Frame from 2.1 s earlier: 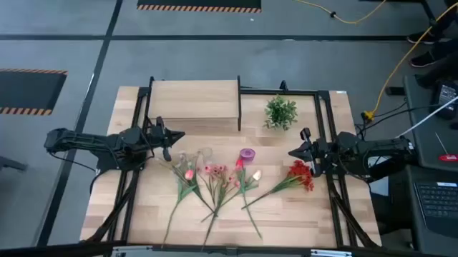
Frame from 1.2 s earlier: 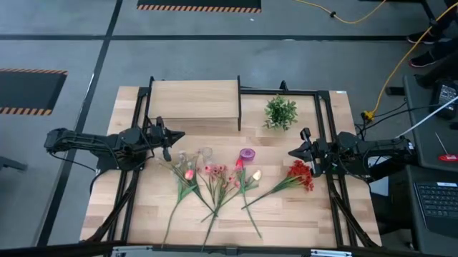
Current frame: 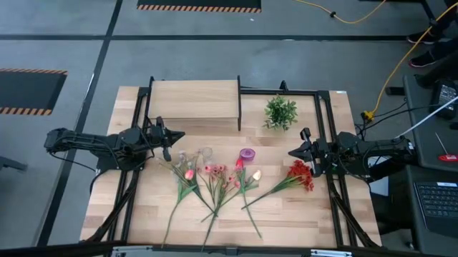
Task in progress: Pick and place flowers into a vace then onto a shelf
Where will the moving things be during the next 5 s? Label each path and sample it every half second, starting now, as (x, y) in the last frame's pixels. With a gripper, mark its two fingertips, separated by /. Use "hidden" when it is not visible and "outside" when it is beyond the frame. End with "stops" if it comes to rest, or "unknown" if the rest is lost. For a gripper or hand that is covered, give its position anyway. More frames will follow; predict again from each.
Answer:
robot's left gripper: (185, 134)/(185, 134) (185, 134)/(185, 134) (185, 134)/(185, 134) (185, 134)/(185, 134) (185, 134)/(185, 134) (185, 134)/(185, 134) (185, 134)/(185, 134) (187, 142)/(187, 142) (187, 141)/(187, 142) (187, 144)/(187, 144) (187, 148)/(186, 148)

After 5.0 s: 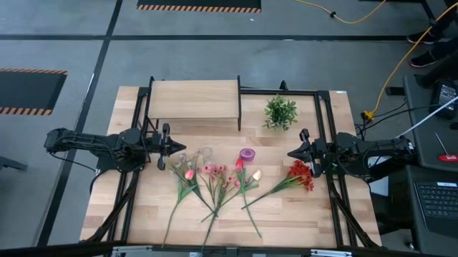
robot's left gripper: (187, 148)/(186, 148) (187, 145)/(187, 145) (186, 141)/(186, 141) (188, 137)/(188, 137) stops
robot's right gripper: (288, 155)/(288, 155) (288, 152)/(288, 152) (289, 148)/(289, 148) (282, 145)/(282, 145) (274, 157)/(274, 157) (270, 166)/(270, 166) (266, 177)/(266, 177) (267, 188)/(267, 188) (272, 189)/(272, 189) stops

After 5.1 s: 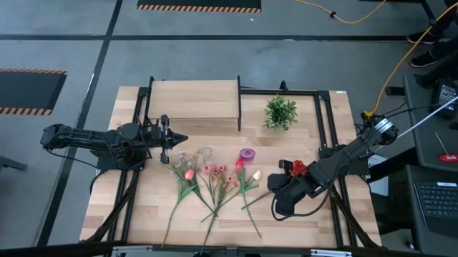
red flower bunch: (288, 181) (288, 181) (288, 181) (288, 181) (288, 183) (290, 188) (292, 193) (299, 192) (301, 190) (297, 181) (287, 157)
robot's right gripper: (271, 191)/(272, 187) (276, 191)/(277, 182) (275, 192)/(276, 183) (275, 192)/(276, 183) (276, 194)/(277, 185) (276, 194)/(276, 187) (277, 192)/(277, 191) (283, 192)/(283, 192) (288, 190)/(288, 190) (278, 184)/(278, 184) (267, 163)/(267, 162)

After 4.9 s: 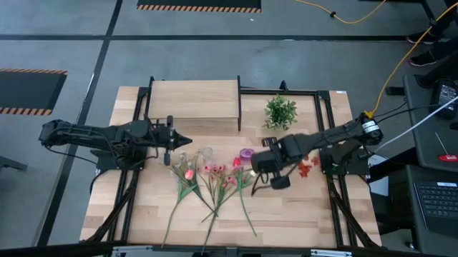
red flower bunch: (288, 158) (285, 151) (283, 146) (283, 146) (282, 146) (278, 145) (271, 141) (265, 140) stops
robot's left gripper: (193, 141)/(193, 142) (209, 145)/(209, 145) (217, 148)/(217, 151) (222, 143)/(221, 155) (227, 143)/(227, 155) (234, 145)/(234, 157) stops
robot's right gripper: (268, 166)/(268, 166) (267, 151)/(267, 151) (267, 150)/(267, 150) (267, 150)/(267, 150) (266, 150)/(266, 150) (261, 149)/(261, 149) (253, 148)/(253, 148) (248, 150)/(248, 149) stops

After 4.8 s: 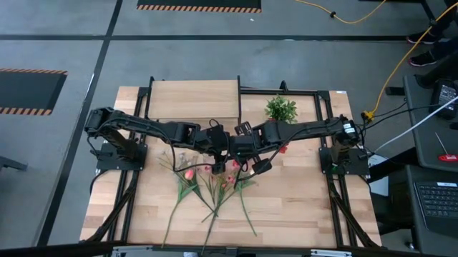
red flower bunch: (263, 139) (263, 140) (265, 146) (263, 148) (261, 132) (243, 114) (230, 116) (227, 121) (224, 126) (222, 131) (221, 131)
robot's left gripper: (233, 149)/(233, 158) (232, 150)/(233, 155) (232, 151)/(232, 151) (231, 150)/(231, 150) (222, 140)/(222, 140) (211, 124)/(211, 124) (202, 126)/(202, 126) (203, 125)/(203, 125) (203, 128)/(203, 129) (211, 141)/(211, 141) (218, 144)/(218, 144)
robot's right gripper: (245, 150)/(245, 150) (245, 150)/(244, 150) (244, 152)/(243, 148) (248, 150)/(245, 144) (251, 140)/(250, 139) (250, 143)/(250, 143) (248, 145)/(248, 145) (243, 148)/(243, 148) stops

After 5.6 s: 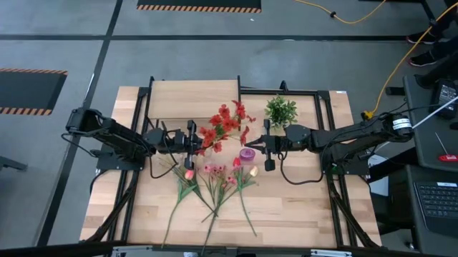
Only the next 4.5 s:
red flower bunch: (221, 131) (225, 134) (230, 136) (233, 140) (234, 141) (230, 137) (222, 138) (218, 136) (218, 138) (218, 141)
robot's left gripper: (214, 143)/(214, 143) (215, 144)/(215, 145) (218, 146)/(218, 146) (219, 148)/(219, 149) (219, 147)/(219, 150) (218, 143)/(219, 148) (215, 143)/(215, 148) (210, 141)/(210, 148) (208, 141)/(208, 149) (204, 144)/(204, 152)

